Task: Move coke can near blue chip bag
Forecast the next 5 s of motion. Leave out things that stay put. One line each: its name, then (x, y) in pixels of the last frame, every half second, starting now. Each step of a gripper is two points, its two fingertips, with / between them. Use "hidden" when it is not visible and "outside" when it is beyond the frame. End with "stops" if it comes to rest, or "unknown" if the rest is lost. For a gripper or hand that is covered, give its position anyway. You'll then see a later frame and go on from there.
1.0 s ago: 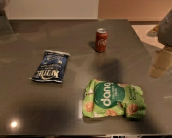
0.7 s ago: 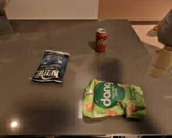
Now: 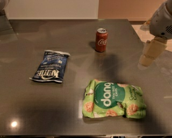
red coke can: (101, 40) (101, 40) (101, 40) (101, 40) (101, 40) (101, 40) (101, 40) (100, 39) (98, 39) (90, 42) (84, 46)
robot gripper: (141, 67)/(141, 28) (129, 57)/(133, 24) (118, 48)/(126, 21) (111, 45)/(120, 21) (106, 43)/(114, 22) (102, 43)/(110, 23) (101, 41)/(106, 28) (100, 39)/(102, 32) (97, 39)/(100, 32) (90, 43)/(91, 35) (84, 47)/(85, 39)

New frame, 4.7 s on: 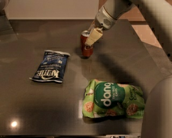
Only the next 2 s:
red coke can: (87, 44) (82, 48) (78, 52) (76, 52) (75, 52)
robot gripper: (87, 44)/(88, 36) (82, 49)/(83, 40) (78, 53)/(78, 44) (76, 54)/(77, 45) (75, 54)/(76, 44)

